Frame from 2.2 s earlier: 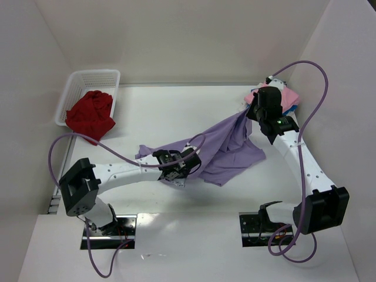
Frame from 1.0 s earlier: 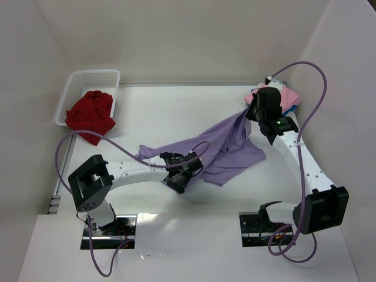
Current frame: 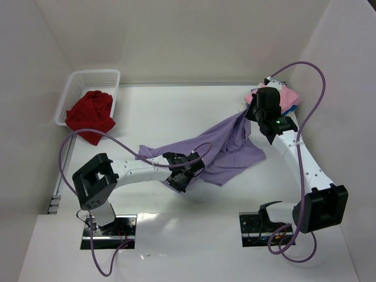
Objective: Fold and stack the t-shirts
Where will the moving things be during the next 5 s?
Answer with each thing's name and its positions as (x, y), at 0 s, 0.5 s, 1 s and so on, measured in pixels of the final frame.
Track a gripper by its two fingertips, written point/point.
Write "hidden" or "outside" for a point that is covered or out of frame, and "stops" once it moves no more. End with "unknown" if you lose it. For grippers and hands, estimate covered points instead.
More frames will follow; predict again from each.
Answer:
robot's left gripper: (179, 189)/(179, 189) (175, 135)/(175, 135) (157, 131)/(157, 131) (166, 179)/(166, 179) (174, 179)/(178, 182) (182, 183)/(190, 189) (191, 188)/(198, 194) (194, 189)/(201, 195) (197, 191)/(203, 198) (197, 190)/(201, 194) (199, 192)/(199, 192)
robot's right gripper: (249, 110)/(249, 110) (251, 97)/(251, 97) (251, 97)/(251, 97) (254, 86)/(254, 86) (252, 93)/(252, 93) (252, 99)/(252, 99) stops

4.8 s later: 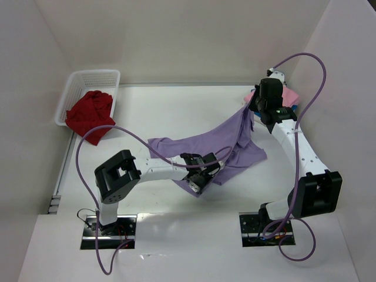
purple t-shirt: (216, 153) (221, 146) (200, 114) (190, 101) (183, 120) (176, 130) (173, 137) stops
robot's left gripper: (198, 192)/(198, 192) (183, 140)/(183, 140) (120, 76)/(120, 76) (107, 72)/(107, 72) (113, 88)/(113, 88) (119, 97)/(119, 97) (120, 98)/(120, 98) (122, 99)/(122, 99) (123, 101)/(123, 101) stops
robot's right gripper: (253, 102)/(253, 102) (256, 94)/(256, 94) (266, 60)/(266, 60) (264, 44)/(264, 44) (238, 102)/(238, 102) (202, 126)/(202, 126) (203, 130)/(218, 134) (213, 144)/(224, 148) (215, 147)/(220, 148) stops

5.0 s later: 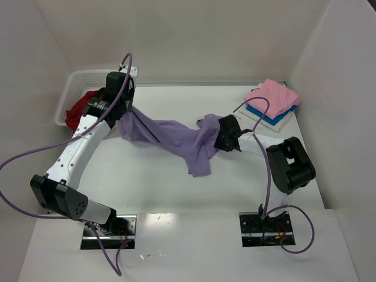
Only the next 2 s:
purple t-shirt: (175, 139) (175, 139) (177, 105) (178, 89) (189, 115)
robot's left gripper: (124, 102)/(124, 102) (124, 103)/(124, 103) (107, 74)/(107, 74) (87, 47)/(87, 47) (59, 65)/(59, 65)
robot's right gripper: (215, 146)/(219, 148) (217, 145)/(217, 145) (234, 75)/(234, 75) (272, 36)/(272, 36) (306, 48)/(306, 48)

